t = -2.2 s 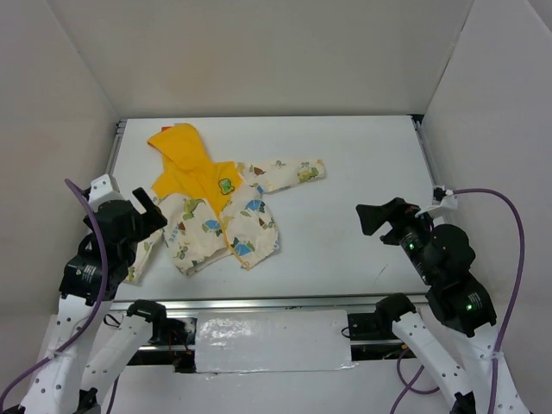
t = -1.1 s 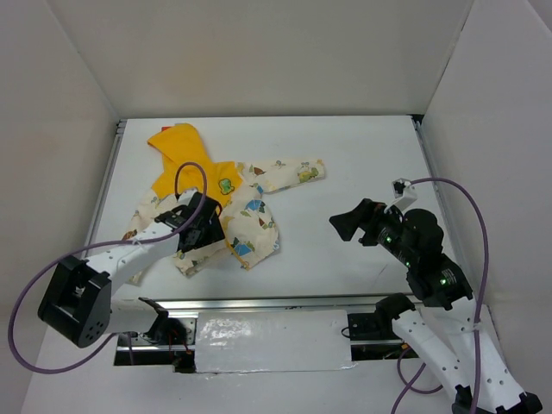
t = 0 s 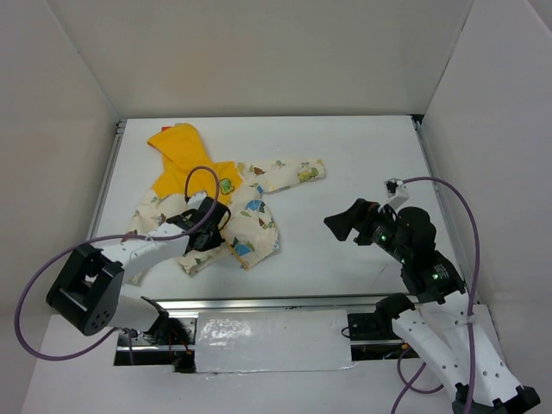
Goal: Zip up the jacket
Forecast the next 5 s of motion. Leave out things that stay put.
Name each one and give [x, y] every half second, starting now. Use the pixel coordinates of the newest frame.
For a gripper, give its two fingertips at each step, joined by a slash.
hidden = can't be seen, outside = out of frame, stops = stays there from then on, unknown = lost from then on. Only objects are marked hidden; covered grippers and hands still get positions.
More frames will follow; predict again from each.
robot's left gripper: [215, 241]/[215, 241] [217, 235]/[217, 235] [220, 236]/[220, 236] [219, 240]/[222, 239] [224, 246]/[227, 245] [224, 245]/[224, 245] [214, 238]/[214, 238] [207, 237]/[207, 237] stops
robot's right gripper: [326, 218]/[347, 220] [270, 231]/[288, 232] [220, 230]/[230, 230] [222, 232]/[222, 232] [224, 232]/[224, 232] [222, 230]/[229, 229] [256, 234]/[262, 232] [259, 263]/[265, 260] [262, 267]/[263, 267] [260, 268]/[260, 268] [262, 286]/[263, 285]

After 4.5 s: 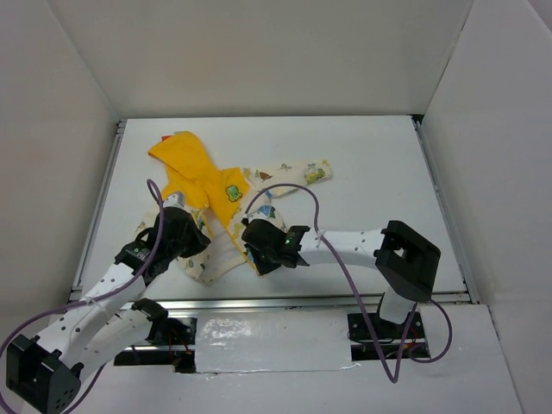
robot's right gripper: [260, 268]/[260, 268] [262, 286]/[263, 285] [269, 267]/[274, 264] [265, 268]/[272, 263] [260, 268]/[267, 263] [261, 267]/[261, 267] [249, 257]/[249, 257] [238, 230]/[238, 230] [228, 222]/[228, 222] [239, 227]/[239, 227] [229, 230]/[229, 230]

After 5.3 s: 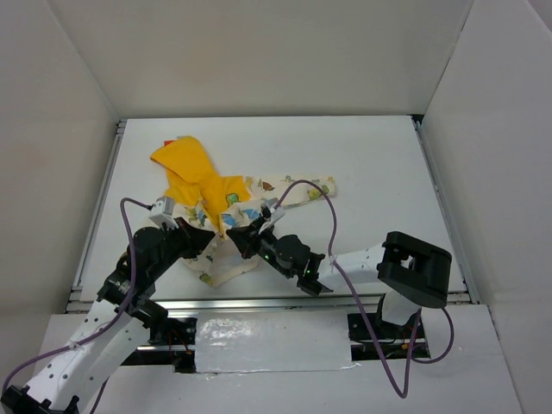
robot's left gripper: [213, 232]/[213, 232] [213, 233]/[213, 233] [214, 233]/[214, 233] [214, 234]/[214, 234] [215, 233]/[215, 233] [216, 234]/[216, 234] [217, 235]/[217, 235] [218, 234]/[218, 234] [224, 238]/[224, 238] [227, 238]/[227, 238] [229, 243]/[229, 243]

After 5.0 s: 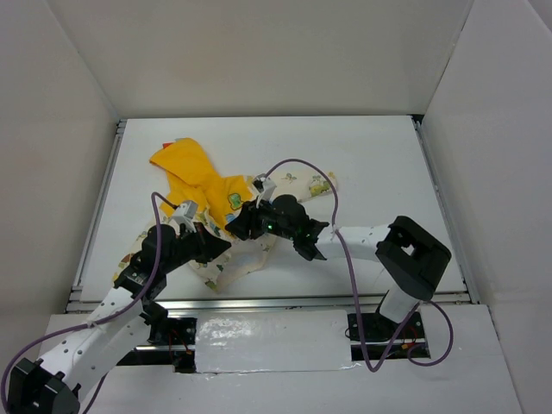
yellow and cream hooded jacket: [220, 214] [221, 215] [221, 215] [221, 215] [221, 215] [221, 215] [221, 215] [222, 216] [222, 216] [223, 215] [243, 211]
robot's left gripper: [229, 243]/[229, 243] [231, 245]/[231, 245] [232, 246]/[232, 246] [232, 246]/[232, 246] [233, 245]/[233, 245] [233, 245]/[233, 245] [233, 245]/[233, 245] [234, 246]/[234, 246] [236, 249]/[236, 249] stops
robot's right gripper: [226, 226]/[233, 222] [235, 221]/[249, 213] [240, 256]/[251, 250] [236, 254]/[246, 249] [236, 247]/[239, 245] [238, 246]/[238, 246] [233, 248]/[233, 248] [230, 239]/[230, 239] [228, 232]/[228, 232] [216, 196]/[216, 196] [251, 164]/[251, 164]

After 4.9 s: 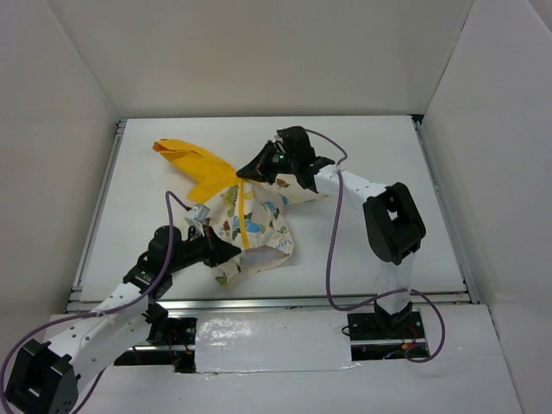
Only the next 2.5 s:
yellow and cream hooded jacket: [234, 213] [273, 205] [278, 197] [276, 201] [274, 205] [274, 205]
robot's left gripper: [239, 249]/[239, 249] [240, 250]/[240, 250] [237, 239]/[237, 239] [212, 232]/[235, 229] [139, 194]/[164, 173] [106, 212]/[133, 191]
robot's right gripper: [239, 173]/[239, 173] [279, 151]/[279, 151] [289, 138]/[289, 138] [325, 77]/[335, 94] [345, 141]/[366, 146] [373, 209]/[399, 209]

